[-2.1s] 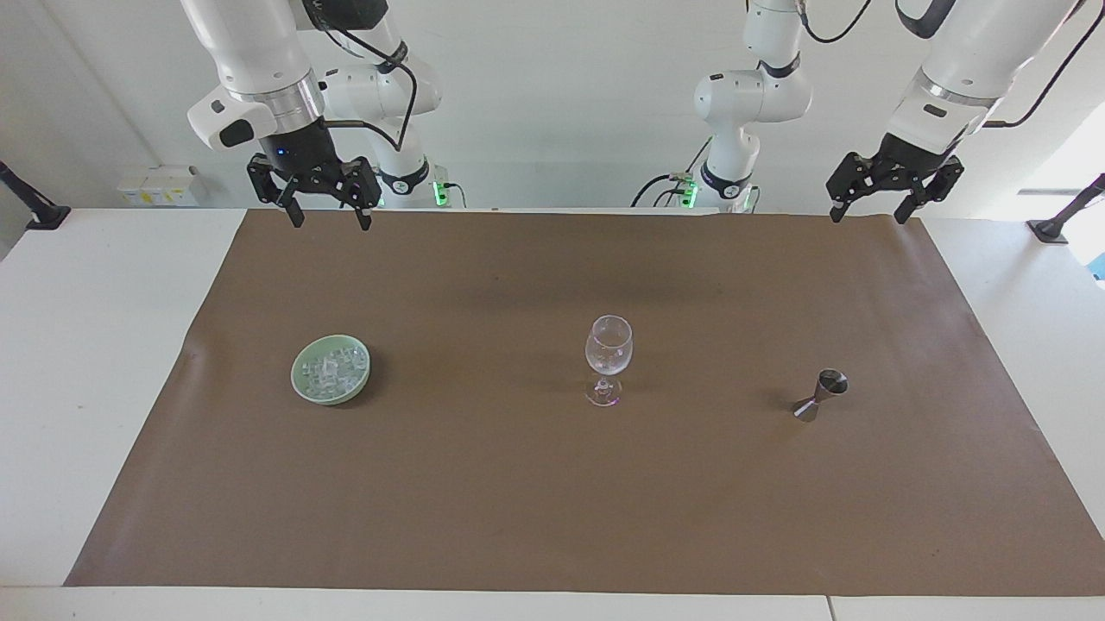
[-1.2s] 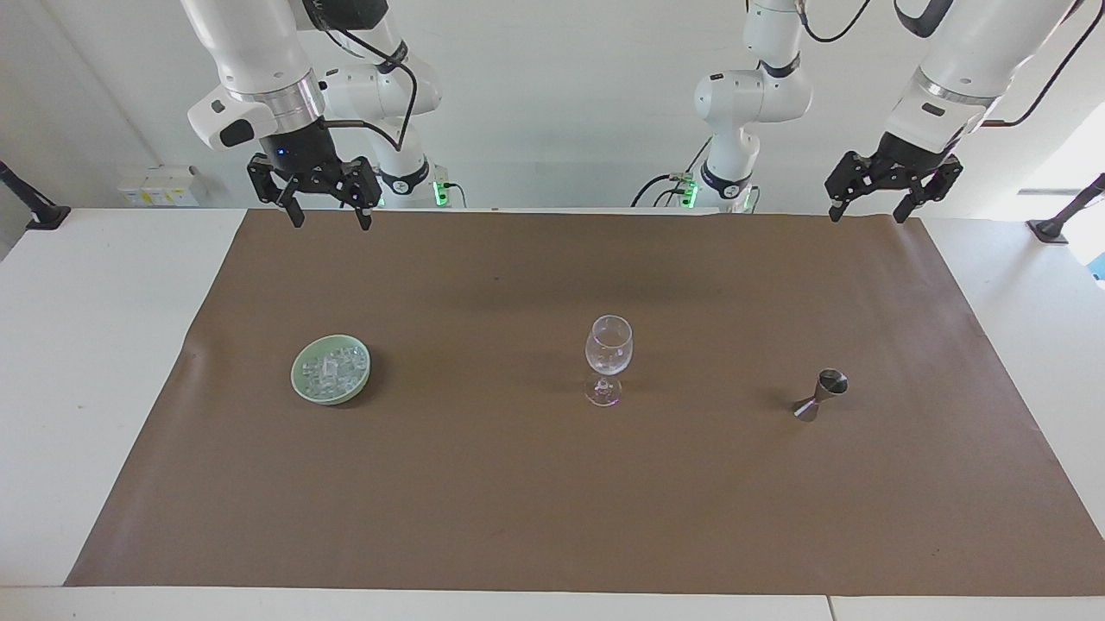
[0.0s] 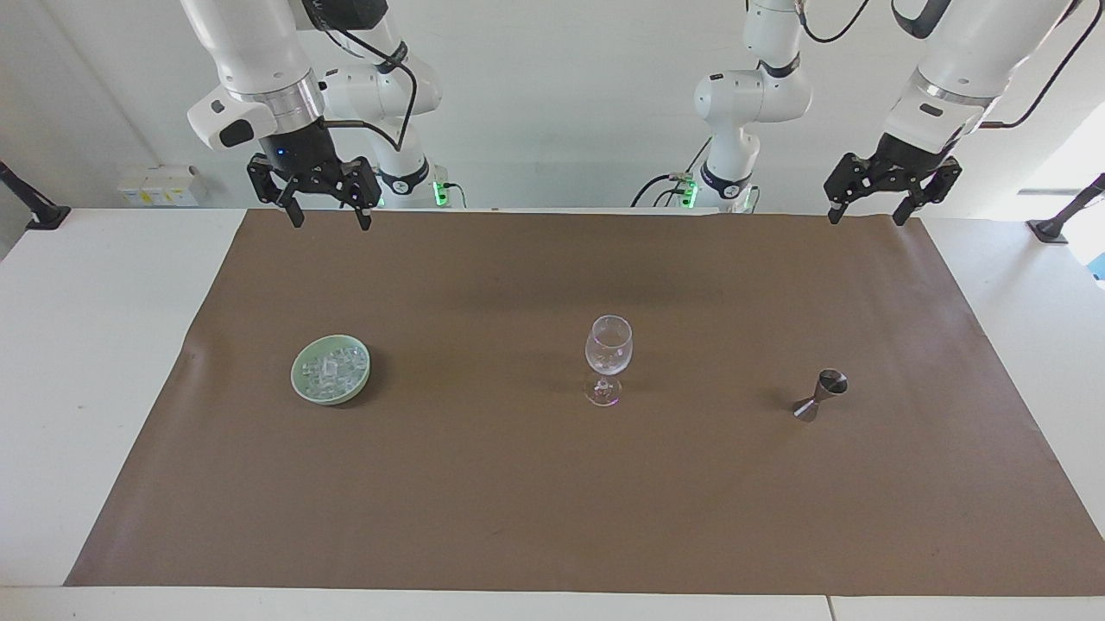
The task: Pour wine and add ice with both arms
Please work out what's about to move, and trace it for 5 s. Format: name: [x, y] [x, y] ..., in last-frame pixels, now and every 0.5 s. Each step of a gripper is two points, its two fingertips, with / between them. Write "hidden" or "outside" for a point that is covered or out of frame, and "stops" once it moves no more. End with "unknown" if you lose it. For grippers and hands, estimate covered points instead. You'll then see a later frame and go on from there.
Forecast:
robot's left gripper: [836, 219]/[897, 220] [836, 219]/[896, 220] [841, 220]/[901, 220] [852, 231]/[904, 229] [854, 252]/[890, 243] [852, 262]/[875, 244] [845, 270]/[853, 242] [851, 273]/[846, 239] [850, 282]/[838, 246] [856, 290]/[836, 252] [862, 296]/[835, 258]

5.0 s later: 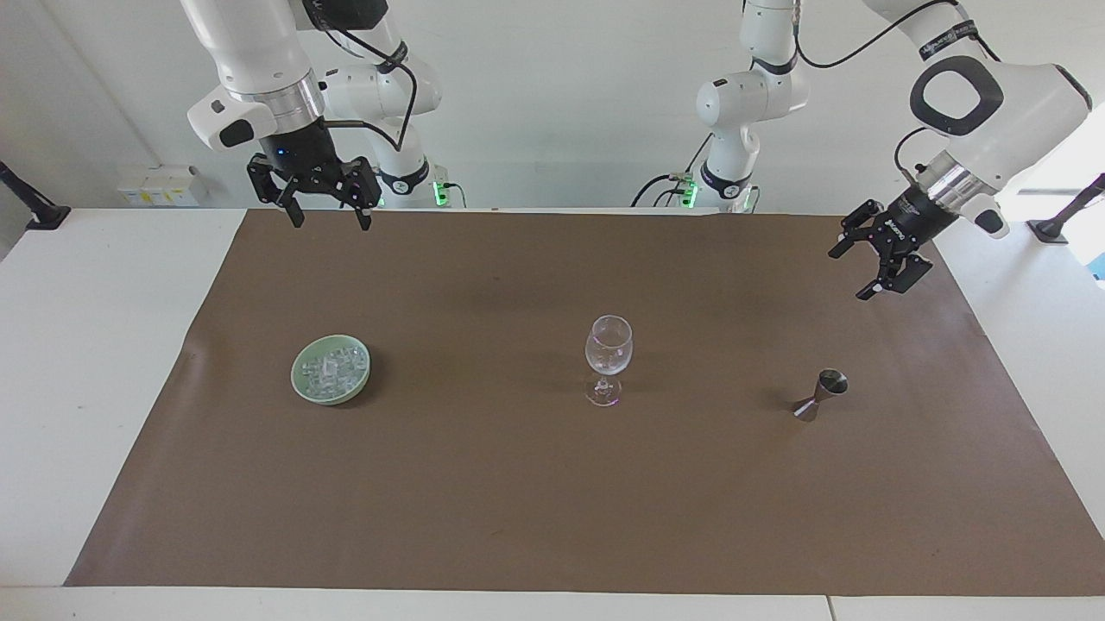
robot's left gripper: [862, 296]/[835, 258] [862, 302]/[833, 263] [864, 306]/[832, 267] [863, 320]/[829, 281] [877, 343]/[836, 305] [873, 355]/[831, 319] [858, 370]/[819, 333] [848, 383]/[810, 347] [846, 393]/[806, 358] [842, 401]/[801, 367] [836, 407]/[794, 374]

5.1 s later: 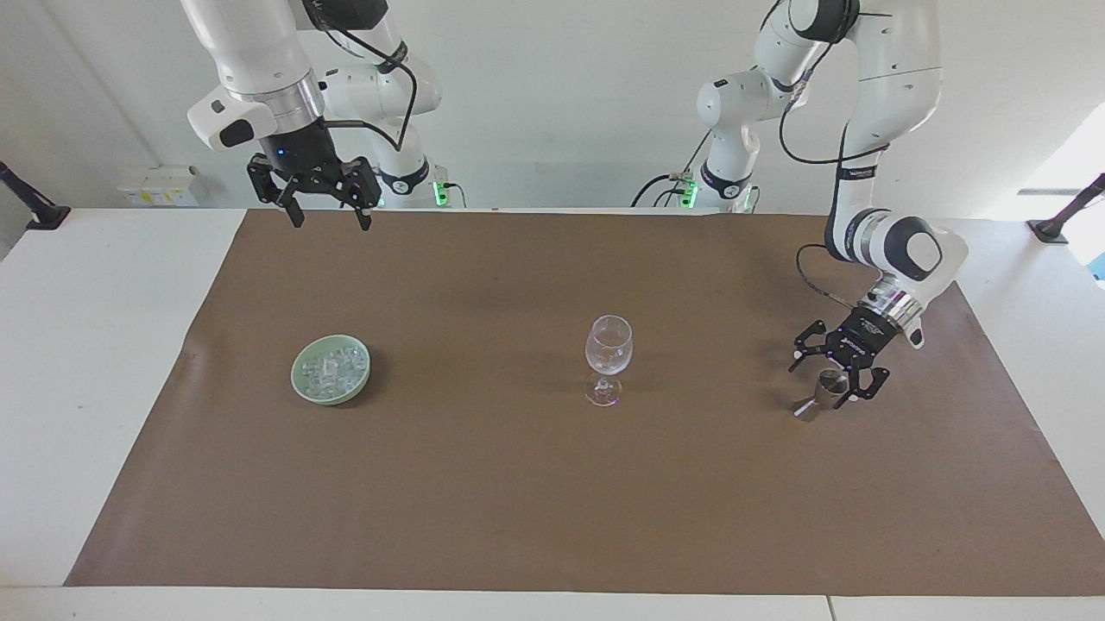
steel jigger: [820, 395] [820, 395] [820, 395] [817, 392] [817, 393] [814, 396] [795, 395] [759, 385] [718, 374] [683, 364] [660, 362]
robot's left gripper: [837, 408]/[794, 374] [837, 409]/[796, 379] [827, 410]/[796, 386] [820, 406]/[804, 394] [821, 407]/[810, 399] [820, 411]/[809, 404] [802, 416]/[791, 407] [761, 402]/[749, 394] [720, 389]/[709, 380] [682, 380]/[671, 370] [663, 379]/[652, 370]

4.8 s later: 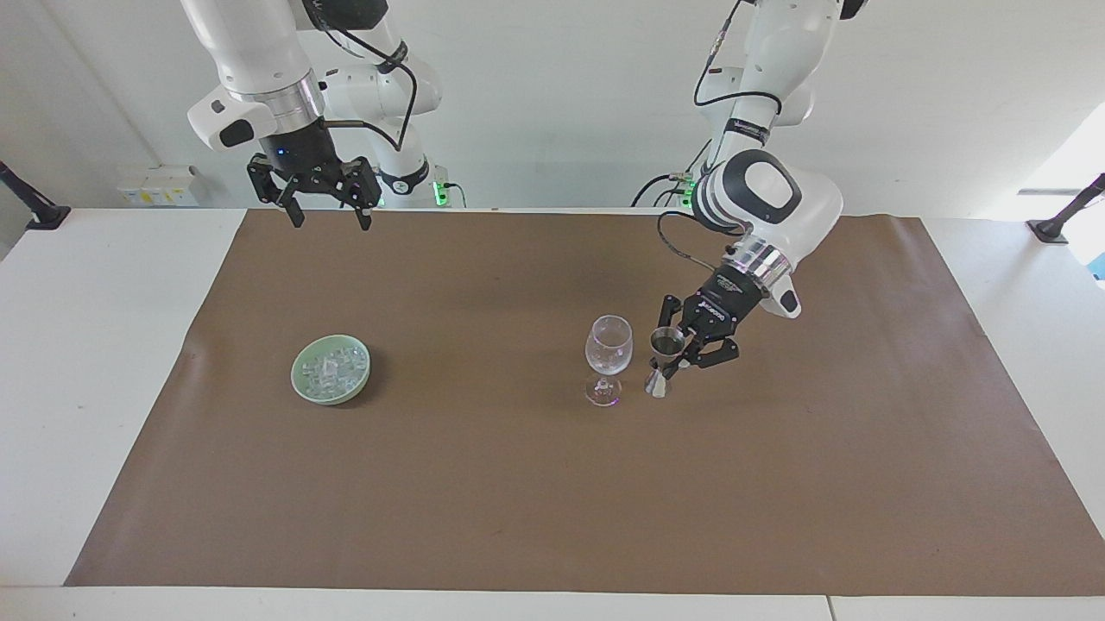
steel jigger: [663, 361] [654, 366] [643, 362] [640, 360] stops
robot's left gripper: [667, 377]/[657, 368] [660, 382]/[649, 374] [648, 378]/[639, 370] [641, 375]/[633, 367] [641, 372]/[633, 365] [641, 372]/[634, 365] [640, 370]/[633, 365] [637, 368]/[631, 363] stops

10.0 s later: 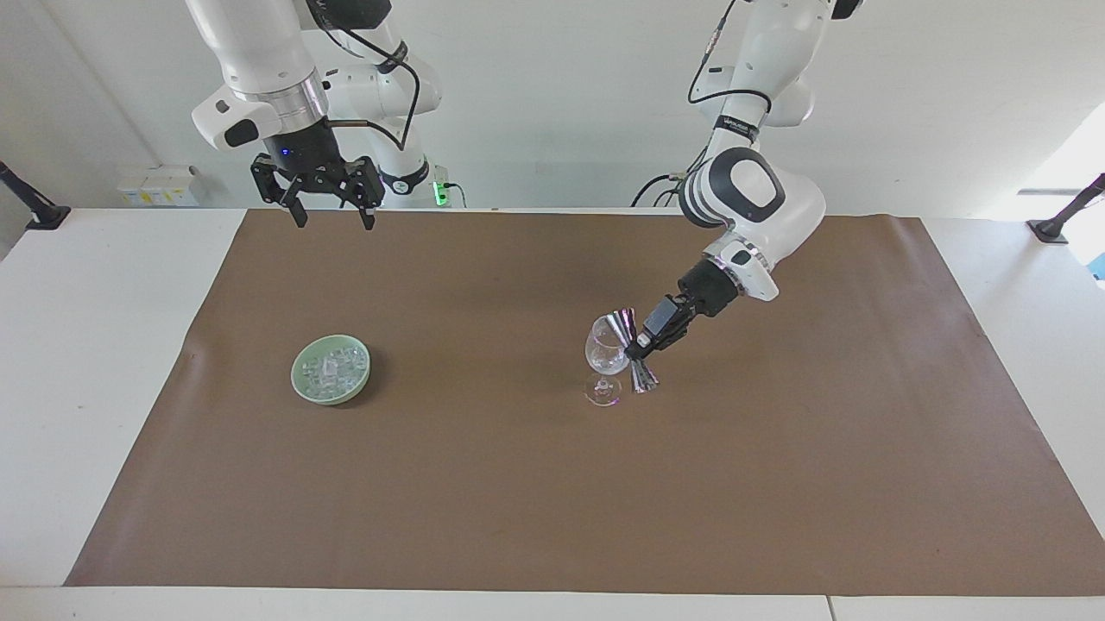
steel jigger: [632, 350] [635, 352] [644, 354] [649, 354] [664, 353] [682, 344] [682, 330] [709, 312] [760, 308] [793, 320] [811, 332]
robot's left gripper: [632, 358]/[634, 361] [634, 359]/[636, 362] [643, 363]/[642, 364] [649, 364]/[644, 361] [668, 368]/[661, 363] [685, 354]/[676, 348] [683, 342]/[675, 335] [710, 325]/[704, 316] [761, 320]/[754, 312] [793, 334]/[785, 325] [811, 345]/[804, 336]
robot's right gripper: [305, 222]/[368, 225] [305, 222]/[368, 225] [305, 222]/[368, 225] [303, 223]/[365, 226] [294, 222]/[356, 226] [285, 221]/[346, 226] [284, 221]/[346, 226] [285, 221]/[346, 226] [285, 220]/[347, 225] [275, 228]/[338, 231] [264, 284]/[327, 284]

